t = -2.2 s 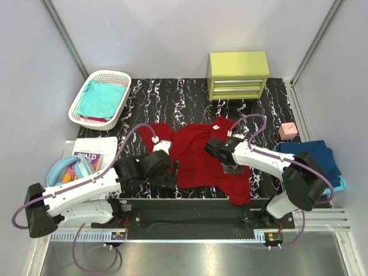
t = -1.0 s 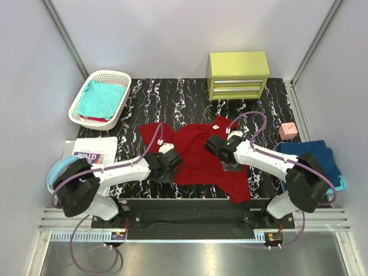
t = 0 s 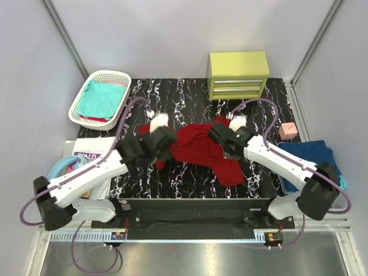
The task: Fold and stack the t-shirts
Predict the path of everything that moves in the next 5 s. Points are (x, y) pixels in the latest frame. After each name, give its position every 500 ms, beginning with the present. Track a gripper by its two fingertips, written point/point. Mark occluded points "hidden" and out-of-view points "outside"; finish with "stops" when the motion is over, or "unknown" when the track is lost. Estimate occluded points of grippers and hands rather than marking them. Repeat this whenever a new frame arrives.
red t-shirt: (197, 147) (199, 127) (202, 109) (205, 105) (201, 120) (198, 130) (196, 112) (196, 78) (194, 114) (197, 129) (196, 138)
left gripper: (167, 158)/(169, 154) (152, 126)/(154, 123) (140, 98)/(141, 95) (136, 95)/(138, 92) (126, 119)/(127, 116) (140, 112)/(142, 109) (147, 81)/(149, 79) (142, 67)/(144, 64) (151, 112)/(153, 110) (155, 151)/(158, 149) (157, 164)/(161, 163)
right gripper: (230, 158)/(233, 158) (250, 120)/(252, 122) (268, 87)/(269, 90) (274, 81)/(276, 84) (272, 103)/(273, 106) (263, 103)/(265, 106) (241, 84)/(244, 86) (244, 68)/(245, 71) (234, 128)/(237, 129) (243, 151)/(246, 152) (242, 162)/(248, 164)

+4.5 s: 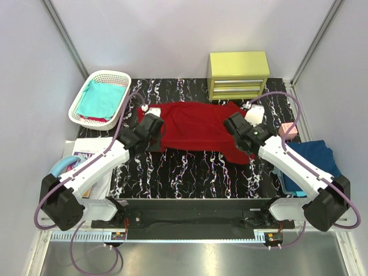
red t-shirt: (197, 129) (196, 138) (196, 145) stops
left gripper: (155, 150)/(158, 148) (157, 164)/(161, 162) (158, 166)/(166, 166) (159, 149)/(172, 149) (162, 158)/(175, 159) (162, 166)/(173, 166) (156, 175)/(166, 174) (151, 183)/(159, 181) (153, 181)/(161, 176) (148, 183)/(156, 177) (140, 186)/(148, 178)
right gripper: (243, 150)/(246, 152) (242, 161)/(248, 163) (237, 161)/(248, 164) (229, 144)/(245, 146) (220, 161)/(238, 162) (215, 168)/(233, 168) (211, 166)/(229, 165) (207, 164)/(225, 163) (208, 165)/(226, 164) (211, 167)/(229, 166) (213, 168)/(231, 167)

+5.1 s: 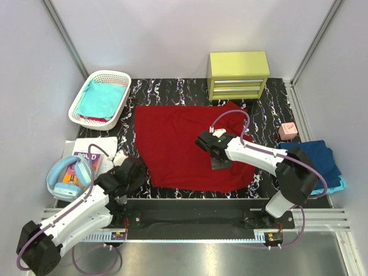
left gripper: (139, 186)/(147, 178) (142, 185)/(150, 177) (146, 182)/(152, 174) (146, 182)/(153, 175) (145, 180)/(152, 173) (145, 180)/(152, 173) (145, 182)/(152, 175) (142, 185)/(150, 178) (142, 186)/(150, 179) stops
right gripper: (213, 168)/(231, 167) (214, 170)/(233, 168) (215, 170)/(233, 168) (213, 169)/(231, 166) (212, 168)/(231, 166) (212, 168)/(231, 166) (212, 168)/(231, 166) (212, 168)/(231, 166) (212, 168)/(231, 166) (213, 168)/(230, 166) (209, 159)/(226, 158)

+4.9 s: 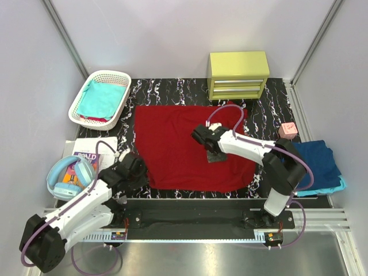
red t-shirt: (194, 147) (195, 147) (195, 146) (198, 144) (201, 142) stops
left gripper: (143, 187)/(148, 181) (143, 189)/(147, 184) (143, 190)/(146, 186) (142, 190)/(145, 187) (133, 196)/(140, 191) (141, 183)/(152, 176) (159, 160)/(172, 158) (160, 152)/(172, 150) (163, 145)/(170, 144) (160, 138)/(169, 137) (157, 131)/(167, 129)
right gripper: (209, 162)/(226, 160) (212, 147)/(223, 147) (218, 136)/(224, 137) (223, 133)/(228, 134) (229, 130)/(234, 131) (219, 127)/(236, 130) (219, 138)/(238, 141) (225, 161)/(243, 162) (228, 166)/(245, 166) (229, 167)/(246, 167) (230, 168)/(248, 168)

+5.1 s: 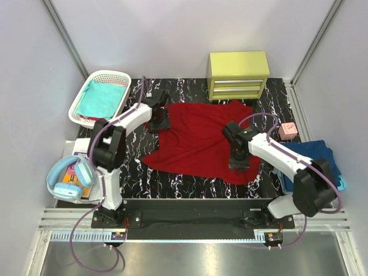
red t-shirt: (202, 141) (202, 141) (202, 141) (202, 141) (202, 141) (202, 141) (203, 141) (203, 140) (202, 141) (204, 138) (207, 125)
left gripper: (157, 130)/(167, 128) (140, 146)/(151, 143) (140, 160)/(153, 153) (142, 160)/(155, 154) (144, 160)/(154, 155) (145, 159)/(151, 156) (145, 153)/(149, 151) (146, 144)/(149, 141) (145, 149)/(148, 146) (143, 141)/(146, 138) (137, 116)/(140, 113)
right gripper: (230, 168)/(248, 168) (226, 155)/(245, 156) (228, 157)/(247, 158) (229, 158)/(248, 158) (229, 158)/(248, 159) (229, 158)/(248, 159) (228, 158)/(247, 159) (231, 157)/(250, 159) (239, 158)/(254, 162) (245, 156)/(254, 159) (258, 125)/(264, 128)

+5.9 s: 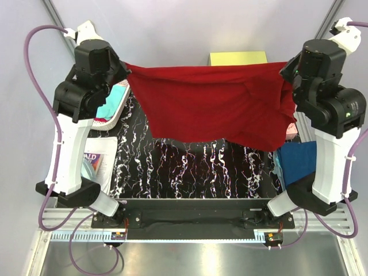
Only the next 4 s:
red t-shirt: (214, 103) (205, 110) (200, 100) (195, 95) (192, 111) (193, 135) (196, 143) (195, 119) (193, 85)
left gripper: (127, 74)/(129, 71) (135, 66)/(137, 63) (136, 59)/(138, 56) (132, 58)/(134, 55) (137, 84)/(140, 81) (149, 133)/(153, 131) (153, 148)/(156, 145) (158, 91)/(161, 89) (146, 69)/(148, 67)
right gripper: (281, 72)/(283, 75) (261, 68)/(263, 70) (252, 58)/(254, 60) (251, 62)/(253, 65) (244, 92)/(247, 95) (238, 136)/(242, 137) (239, 146)/(242, 148) (233, 86)/(236, 88) (224, 72)/(227, 74)

